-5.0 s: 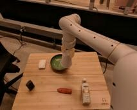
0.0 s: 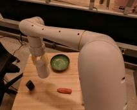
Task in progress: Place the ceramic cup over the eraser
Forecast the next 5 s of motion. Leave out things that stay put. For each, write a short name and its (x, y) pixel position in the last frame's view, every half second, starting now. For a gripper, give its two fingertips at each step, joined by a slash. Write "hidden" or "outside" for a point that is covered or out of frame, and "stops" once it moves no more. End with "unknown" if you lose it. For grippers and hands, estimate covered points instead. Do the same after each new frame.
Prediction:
white ceramic cup: (42, 69) (41, 70) (40, 72) (39, 73) (37, 74) (36, 76) (35, 77) (33, 78) (33, 79) (31, 79) (28, 79)
robot's right gripper: (43, 66)/(42, 66) (40, 68)/(39, 68) (39, 69)/(37, 69) (36, 71)/(35, 71) (35, 72)/(34, 72) (34, 73)/(32, 73) (33, 74)/(32, 74) (32, 75)/(31, 75) (32, 76)/(31, 76) (31, 76)/(29, 76) (28, 76)/(26, 76)

